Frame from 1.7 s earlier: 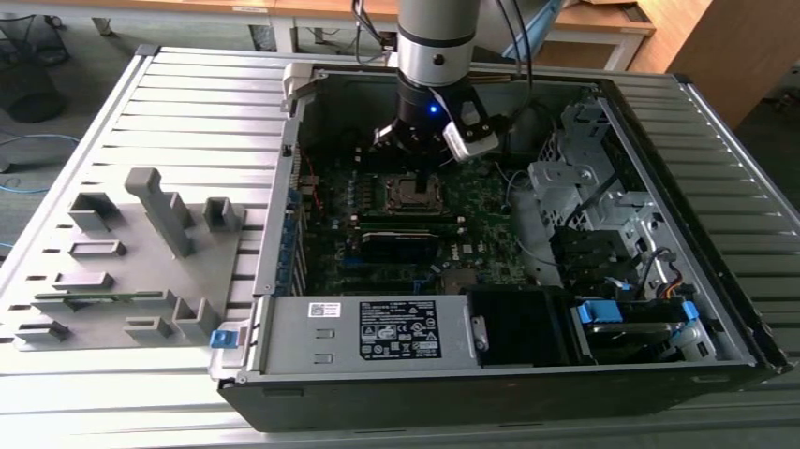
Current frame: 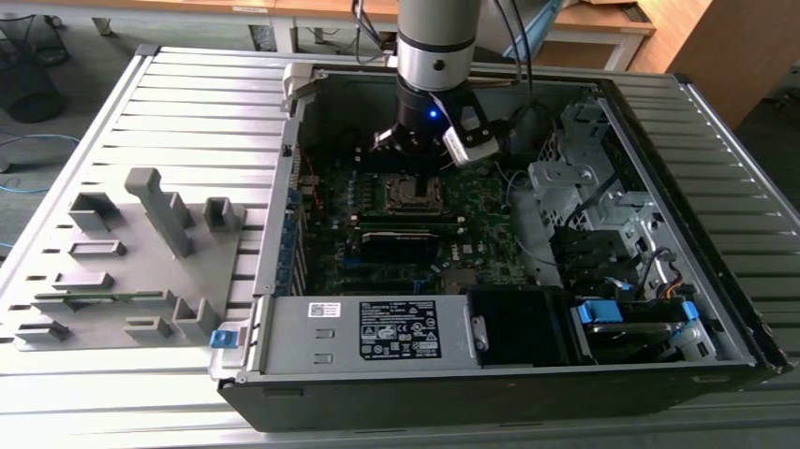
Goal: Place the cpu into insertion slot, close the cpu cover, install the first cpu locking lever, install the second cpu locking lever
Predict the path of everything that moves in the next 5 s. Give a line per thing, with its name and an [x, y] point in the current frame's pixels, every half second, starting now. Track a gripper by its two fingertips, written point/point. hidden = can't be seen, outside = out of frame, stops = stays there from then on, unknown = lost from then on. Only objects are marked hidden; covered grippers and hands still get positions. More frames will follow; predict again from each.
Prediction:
gripper: [423, 194]/[422, 194] [423, 195]/[422, 195] [423, 197]/[423, 197] [421, 198]/[420, 198] [413, 201]/[412, 201] [410, 203]/[410, 203] [410, 204]/[409, 204] [406, 205]/[406, 205] [402, 206]/[402, 206] stops

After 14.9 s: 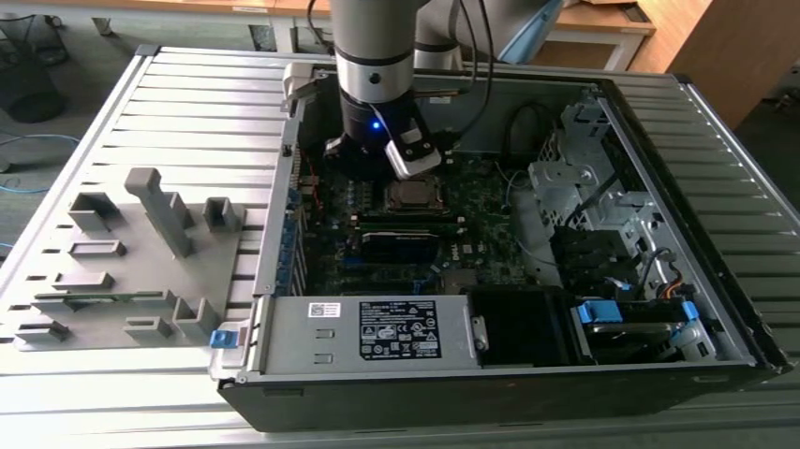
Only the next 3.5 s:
gripper: [382, 199]/[382, 199] [382, 198]/[382, 198] [387, 198]/[387, 198] [399, 198]/[398, 198] [412, 198]/[412, 198] [418, 194]/[417, 194] [417, 187]/[416, 187] [419, 185]/[419, 185]

